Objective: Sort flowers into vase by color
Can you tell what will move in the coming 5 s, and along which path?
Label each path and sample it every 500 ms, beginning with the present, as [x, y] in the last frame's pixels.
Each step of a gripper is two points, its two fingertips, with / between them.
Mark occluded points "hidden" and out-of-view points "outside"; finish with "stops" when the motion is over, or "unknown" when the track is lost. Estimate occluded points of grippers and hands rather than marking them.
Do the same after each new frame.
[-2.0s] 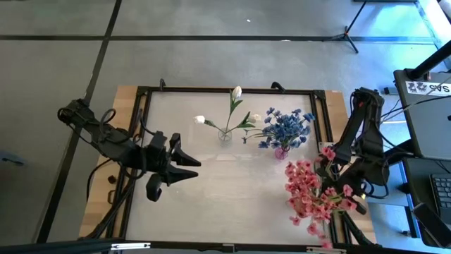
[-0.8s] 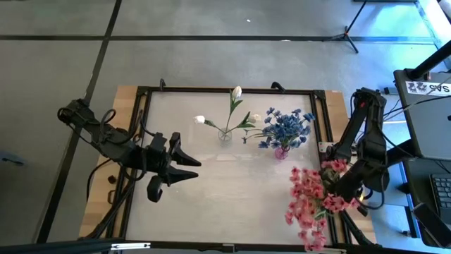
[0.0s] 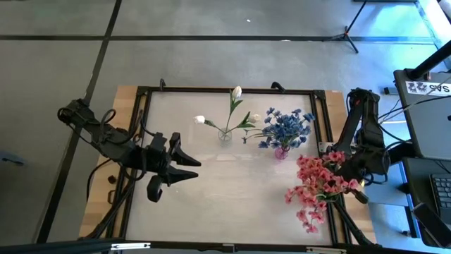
pink flower bouquet: [319, 187] [321, 188] [325, 195] [325, 195] [325, 195] [324, 194] [321, 191] [318, 187] stops
robot's right gripper: [324, 200]/[322, 198] [325, 203]/[323, 201] [336, 208]/[326, 201] [340, 207]/[330, 200] [342, 206]/[331, 199] [346, 193]/[335, 186] [355, 192]/[343, 186] [361, 202]/[349, 196] [366, 210]/[351, 204] [365, 207]/[352, 202] [361, 207]/[349, 200]

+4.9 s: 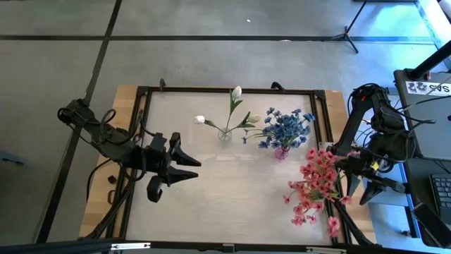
pink flower bouquet: [318, 187] [318, 189] [309, 198] [307, 198] [313, 190] [316, 185] [316, 184] [316, 183] [315, 181] stops
robot's left gripper: [201, 165]/[198, 175] [201, 165]/[198, 175] [201, 165]/[198, 175] [201, 165]/[198, 175] [219, 167]/[217, 176] [243, 193]/[243, 201] [249, 210]/[250, 217] [261, 210]/[261, 217] [259, 212]/[260, 218] [259, 211]/[260, 217] [261, 207]/[261, 214]
robot's right gripper: [359, 206]/[348, 199] [369, 213]/[354, 207] [380, 210]/[363, 207] [368, 199]/[353, 195] [359, 188]/[346, 184] [356, 185]/[344, 181] [346, 177]/[335, 174] [336, 166]/[327, 164] [326, 151]/[320, 152] [322, 140]/[317, 143] [329, 160]/[322, 161]

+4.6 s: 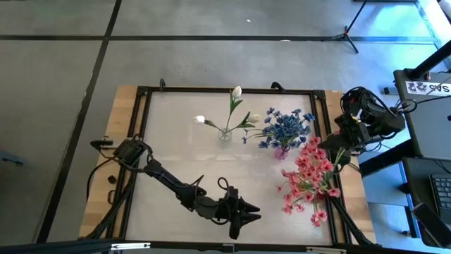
pink flower bouquet: [311, 178] [313, 180] [315, 182] [317, 184] stops
robot's left gripper: [259, 210]/[260, 217] [261, 207]/[262, 213] [262, 205]/[263, 211] [263, 202]/[264, 208] [263, 202]/[264, 208] [263, 202]/[264, 208] [263, 202]/[264, 208] [262, 208]/[262, 215] [258, 215]/[253, 221] [247, 207]/[240, 215] [258, 188]/[250, 196]
robot's right gripper: [323, 143]/[318, 146] [329, 162]/[323, 163] [337, 177]/[329, 177] [348, 185]/[340, 186] [338, 171]/[332, 175] [340, 173]/[338, 180] [337, 164]/[335, 174] [336, 162]/[334, 171] [345, 157]/[340, 166] [369, 138]/[356, 145] [364, 159]/[348, 155]

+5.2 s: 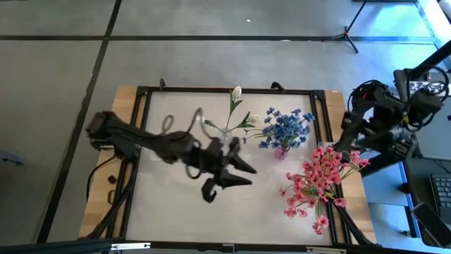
robot's left gripper: [256, 175]/[252, 184] [225, 166]/[224, 177] [224, 171]/[222, 181] [220, 151]/[220, 152] [186, 131]/[187, 131] [183, 133]/[183, 133] [183, 152]/[183, 152] [169, 168]/[169, 169] [173, 172]/[172, 172] [174, 177]/[174, 178] [172, 179]/[172, 180]
robot's right gripper: [355, 148]/[342, 141] [328, 143]/[322, 135] [289, 116]/[289, 115] [321, 98]/[321, 98] [324, 102]/[324, 102] [321, 100]/[321, 100] [322, 117]/[322, 117] [320, 124]/[320, 124] [310, 126]/[310, 126] [310, 136]/[310, 136] [330, 101]/[330, 100]

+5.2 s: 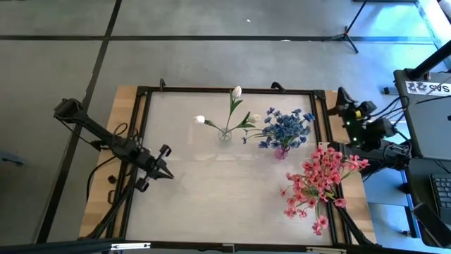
robot's left gripper: [174, 178]/[173, 179] [173, 181]/[172, 182] [170, 185]/[169, 186] [173, 181]/[173, 182] [177, 174]/[177, 175] [187, 158]/[187, 159] [181, 146]/[180, 147] [178, 149]/[178, 150] stops
robot's right gripper: [339, 87]/[339, 87] [318, 100]/[318, 100] [300, 110]/[300, 110] [292, 117]/[292, 117] stops

